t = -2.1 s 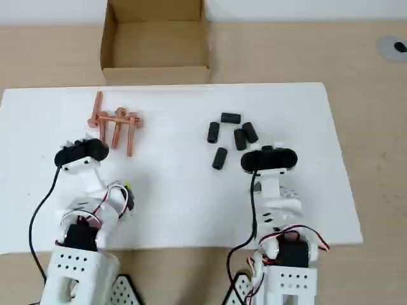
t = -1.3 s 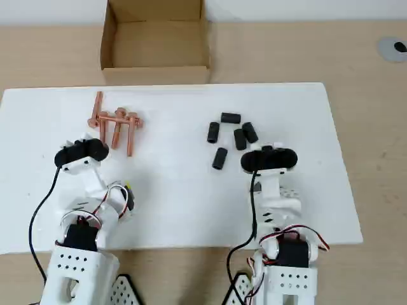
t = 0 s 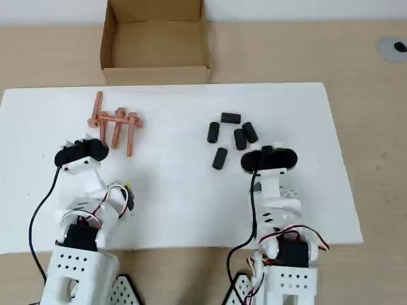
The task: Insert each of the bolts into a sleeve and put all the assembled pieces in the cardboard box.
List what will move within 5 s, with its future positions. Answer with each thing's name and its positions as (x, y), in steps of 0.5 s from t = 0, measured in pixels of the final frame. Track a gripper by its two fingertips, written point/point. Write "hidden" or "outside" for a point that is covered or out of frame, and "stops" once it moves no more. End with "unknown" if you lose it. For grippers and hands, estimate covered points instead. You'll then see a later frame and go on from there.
left gripper: (118, 182)/(127, 183) (118, 182)/(127, 183) (118, 182)/(127, 183) (118, 182)/(127, 183) (101, 164)/(112, 163) (93, 147)/(105, 146) (99, 138)/(110, 140) (109, 135)/(121, 135) (120, 118)/(141, 115) (116, 121)/(137, 118) (120, 125)/(137, 123)
right gripper: (263, 168)/(272, 168) (263, 168)/(272, 168) (263, 168)/(272, 168) (262, 168)/(271, 168) (264, 162)/(273, 161) (264, 144)/(273, 144) (260, 123)/(270, 122) (228, 138)/(238, 136) stops

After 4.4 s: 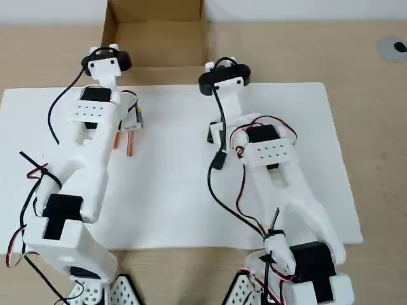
copper bolt: (131, 133) (132, 133) (132, 133) (131, 132) (130, 137) (119, 166) (116, 168) (117, 168) (119, 168) (120, 169) (122, 170)
left gripper: (116, 120)/(137, 117) (119, 124)/(137, 122) (122, 129)/(137, 127) (125, 128)/(135, 127) (125, 132)/(134, 131) (114, 159)/(123, 159) (112, 162)/(121, 162) (113, 161)/(122, 161) (114, 162)/(123, 162) (115, 163)/(124, 162) (117, 164)/(126, 163)
right gripper: (227, 140)/(237, 137) (227, 140)/(237, 137) (227, 140)/(237, 137) (227, 140)/(237, 137) (225, 144)/(235, 142) (222, 145)/(239, 140) (216, 154)/(238, 150) (215, 158)/(237, 155) (217, 161)/(237, 157) (218, 163)/(237, 160) (217, 165)/(236, 162)

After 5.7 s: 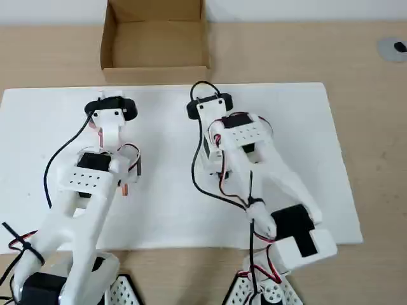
copper bolt: (124, 172) (125, 172) (125, 172) (125, 172) (123, 158) (108, 123) (72, 113) (94, 118) (106, 120) (113, 122) (128, 132)
black sleeve: (224, 168) (225, 170) (225, 170) (224, 168) (232, 152) hidden hidden hidden (164, 158) (152, 173) (153, 179)
left gripper: (120, 165)/(128, 165) (120, 165)/(129, 165) (120, 165)/(129, 165) (120, 165)/(129, 165) (119, 151)/(128, 151) (105, 121)/(115, 119) (70, 118)/(83, 107) (92, 122)/(105, 113) (105, 124)/(118, 115) (112, 127)/(125, 117) (125, 137)/(139, 129)
right gripper: (216, 168)/(234, 165) (217, 170)/(232, 166) (218, 170)/(231, 166) (217, 168)/(230, 164) (225, 149)/(238, 146) (238, 137)/(252, 133) (220, 146)/(233, 140) (186, 152)/(198, 143) (157, 164)/(170, 153) (146, 180)/(158, 168) (148, 187)/(159, 174)

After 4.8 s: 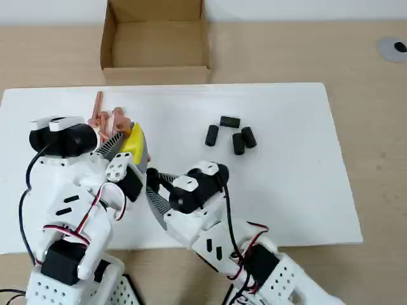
copper bolt: (124, 128) (134, 140) (134, 138) (141, 141) (125, 143) (126, 146) (133, 148) (137, 146) (136, 144) (136, 143) (137, 141)
left gripper: (121, 133)/(135, 124) (131, 144)/(145, 137) (131, 142)/(145, 134) (135, 142)/(153, 135) (118, 144)/(137, 134) (123, 151)/(141, 141) (129, 153)/(146, 144) (133, 151)/(149, 143) (132, 149)/(149, 141) (132, 148)/(149, 139) (133, 144)/(149, 136)
right gripper: (148, 186)/(159, 173) (149, 187)/(160, 174) (149, 187)/(160, 174) (149, 187)/(160, 173) (148, 183)/(158, 167) (150, 180)/(162, 166) stops

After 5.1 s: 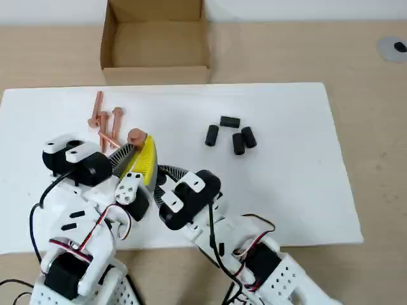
copper bolt: (137, 140) (137, 138) (137, 136) (137, 138) (136, 142) (136, 145) (119, 152) (122, 170) (134, 184) (147, 194) (156, 201)
black sleeve: (158, 175) (159, 174) (159, 173) (160, 172) (160, 171) (160, 170) (158, 170) (161, 162) (162, 158) (162, 158) (172, 149)
left gripper: (133, 144)/(149, 135) (133, 141)/(149, 133) (133, 139)/(148, 131) (133, 139)/(147, 132) (133, 141)/(146, 134) (132, 143)/(146, 137) (115, 151)/(128, 145) (117, 172)/(129, 168) (122, 178)/(137, 176) (124, 173)/(145, 173) (130, 173)/(154, 172)
right gripper: (153, 183)/(163, 166) (154, 182)/(163, 165) (155, 181)/(164, 164) (155, 180)/(164, 164) (154, 179)/(164, 163) (154, 179)/(165, 163) (151, 176)/(164, 163) (154, 169)/(167, 155) (155, 164)/(169, 150) (155, 164)/(169, 150) (165, 156)/(179, 143)

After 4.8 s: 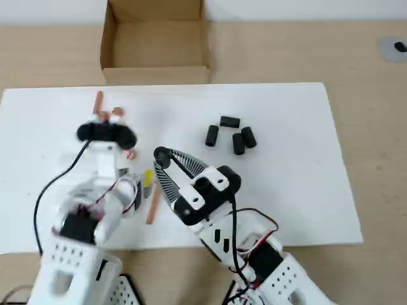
copper bolt: (155, 201) (158, 200) (159, 201) (158, 201) (158, 201) (159, 201) (160, 202) (159, 195) (144, 158) (126, 92) (111, 135)
black sleeve: (162, 158) (187, 137) (205, 129) (212, 125) (212, 125) (212, 125) (212, 125) (212, 125) (212, 125) (208, 127) (177, 149)
left gripper: (125, 170)/(149, 171) (137, 176)/(160, 175) (149, 181)/(170, 180) (152, 188)/(171, 188) (153, 190)/(170, 191) (156, 191)/(170, 192) (158, 193)/(169, 195) (157, 188)/(166, 190) (141, 153)/(151, 154) (122, 88)/(133, 86) (107, 141)/(121, 140)
right gripper: (155, 164)/(169, 150) (180, 143)/(193, 132) (197, 133)/(212, 124) (203, 129)/(219, 121) (203, 129)/(219, 121) (203, 129)/(219, 121) (203, 129)/(219, 121) (203, 129)/(219, 121) (203, 129)/(219, 121) (200, 132)/(216, 123) (170, 155)/(184, 144)

